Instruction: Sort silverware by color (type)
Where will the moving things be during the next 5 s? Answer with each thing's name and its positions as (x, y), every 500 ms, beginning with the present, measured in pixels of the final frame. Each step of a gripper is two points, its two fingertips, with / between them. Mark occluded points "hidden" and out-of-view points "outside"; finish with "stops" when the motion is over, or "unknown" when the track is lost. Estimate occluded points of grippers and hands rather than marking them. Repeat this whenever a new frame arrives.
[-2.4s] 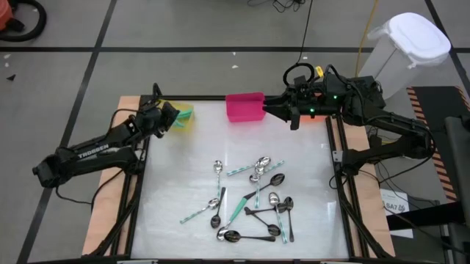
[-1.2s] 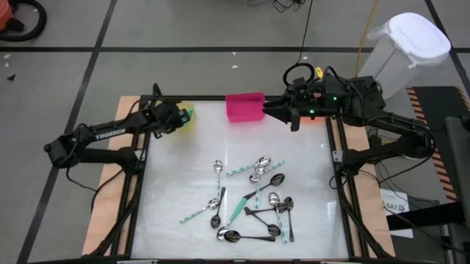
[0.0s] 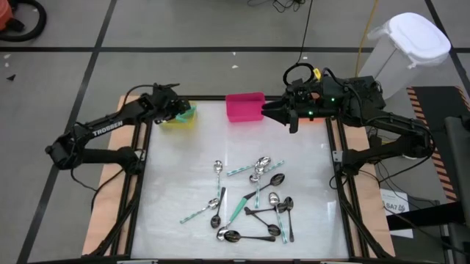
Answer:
spoon with mint green handle: (232, 219) (232, 219) (232, 219) (232, 219) (232, 219) (232, 219) (232, 219) (232, 219) (230, 216) (225, 213) (220, 209)
robot's left gripper: (180, 111)/(187, 108) (191, 117)/(198, 117) (197, 142)/(204, 144) (197, 157)/(203, 160) (195, 168)/(201, 174) (194, 171)/(199, 177) (195, 168)/(200, 174) (195, 168)/(200, 173) (200, 172)/(203, 180) stops
robot's right gripper: (262, 112)/(262, 107) (264, 123)/(266, 118) (279, 139)/(282, 134) (276, 155)/(278, 148) (261, 197)/(259, 189) (247, 212)/(243, 204) (244, 215)/(237, 203) (241, 213)/(235, 202) (239, 207)/(236, 203) (237, 207)/(236, 204) (235, 205)/(233, 202)

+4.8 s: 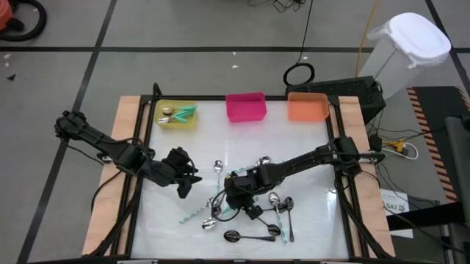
spoon with mint green handle: (222, 213) (217, 203) (212, 193) (209, 185) (212, 182) (216, 178) (217, 173) (217, 170) (216, 169) (215, 168) (200, 141)
robot's left gripper: (199, 171)/(202, 179) (200, 172)/(204, 178) (211, 170)/(213, 178) (213, 167)/(214, 179) (223, 167)/(224, 178) (218, 171)/(219, 182) (225, 166)/(227, 178) (224, 160)/(225, 171) (224, 163)/(224, 169) (223, 165)/(223, 168) (206, 143)/(206, 146)
robot's right gripper: (236, 205)/(234, 202) (234, 202)/(232, 199) (238, 192)/(237, 188) (232, 181)/(232, 177) (233, 176)/(233, 172) (238, 171)/(238, 167) (240, 167)/(241, 163) (234, 168)/(234, 164) (231, 168)/(230, 164) (230, 169)/(230, 162) (241, 157)/(242, 146)

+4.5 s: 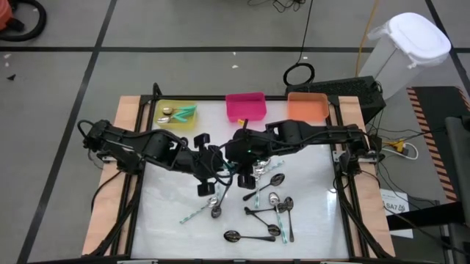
spoon with mint green handle: (215, 168) (200, 141) (189, 122) (185, 115) (181, 108) (178, 109) stops
robot's left gripper: (223, 165)/(223, 168) (206, 143)/(206, 146) (192, 114)/(193, 117) (181, 99)/(183, 102) (185, 104)/(186, 107) (184, 108)/(184, 111) (182, 111)/(182, 113) (184, 104)/(184, 106) (182, 111)/(183, 113) (180, 106)/(181, 108) (180, 108)/(181, 111)
robot's right gripper: (230, 169)/(230, 162) (241, 157)/(242, 146) (252, 145)/(254, 133) (253, 119)/(255, 107) (259, 106)/(261, 95) (259, 102)/(262, 92) (255, 97)/(259, 89) (254, 101)/(258, 93) stops

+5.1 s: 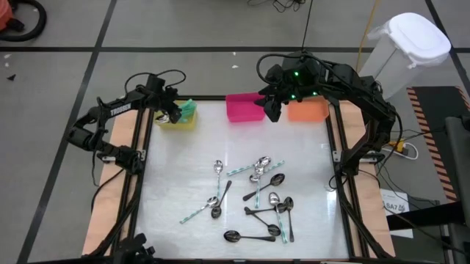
robot's left gripper: (180, 108)/(181, 111) (178, 106)/(182, 112) (187, 92)/(193, 97) (201, 109)/(206, 115) (201, 134)/(205, 142) (202, 150)/(208, 156) (202, 165)/(209, 171) (188, 181)/(195, 188) (189, 185)/(194, 194) (199, 197)/(203, 207) (196, 209)/(200, 219)
robot's right gripper: (255, 103)/(259, 95) (255, 103)/(259, 95) (255, 103)/(260, 94) (263, 109)/(268, 101) (272, 122)/(276, 114) (287, 131)/(289, 120) (301, 149)/(303, 140) (285, 145)/(290, 139) (273, 136)/(279, 133) (270, 138)/(276, 135) (281, 147)/(286, 141)

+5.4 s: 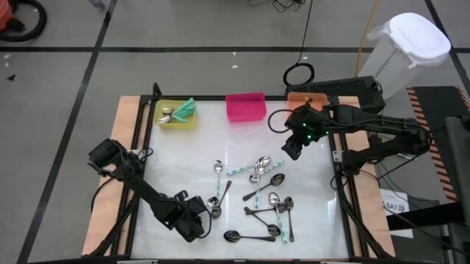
spoon with teal and white patterned handle: (201, 209) (212, 189) (223, 168) (234, 148) (252, 109) (262, 93) (267, 93) (271, 94) (281, 98) (287, 108) (288, 121)
robot's left gripper: (196, 211)/(200, 218) (196, 208)/(196, 209) (206, 193)/(206, 193) (231, 150)/(232, 151) (254, 115)/(255, 116) (266, 100)/(266, 100) (271, 102)/(271, 102) (267, 102)/(271, 104) (255, 100)/(261, 104) (260, 113)/(264, 117) (282, 132)/(284, 139)
robot's right gripper: (282, 149)/(286, 142) (280, 148)/(285, 142) (277, 146)/(281, 140) (273, 137)/(276, 131) (266, 135)/(268, 127) (263, 125)/(265, 117) (258, 127)/(259, 121) (259, 122)/(260, 121) (274, 123)/(275, 122) (287, 150)/(286, 149) (293, 161)/(292, 159)

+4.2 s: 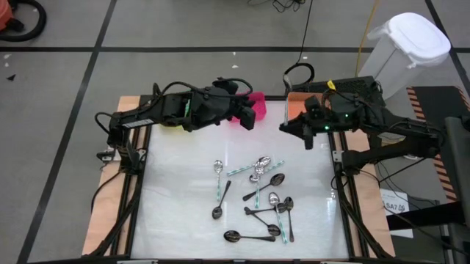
spoon with teal and white patterned handle: (286, 100) (287, 113) (288, 126) (288, 133) (287, 131) (283, 128) (275, 123) (269, 119) hidden hidden hidden
robot's left gripper: (250, 97)/(256, 101) (272, 125)/(274, 130) (289, 135)/(293, 144) (295, 135)/(298, 143) (295, 142)/(295, 143) (289, 131)/(290, 131) (278, 112)/(280, 113) (267, 104)/(268, 104) (260, 104)/(261, 104) stops
robot's right gripper: (280, 129)/(280, 128) (292, 159)/(291, 158) (293, 160)/(291, 159) (290, 160)/(288, 158) (290, 159)/(288, 157) (285, 146)/(283, 140) (283, 122)/(286, 114) (277, 117)/(280, 109) (281, 115)/(285, 107) (272, 119)/(275, 111) (266, 121)/(269, 114)

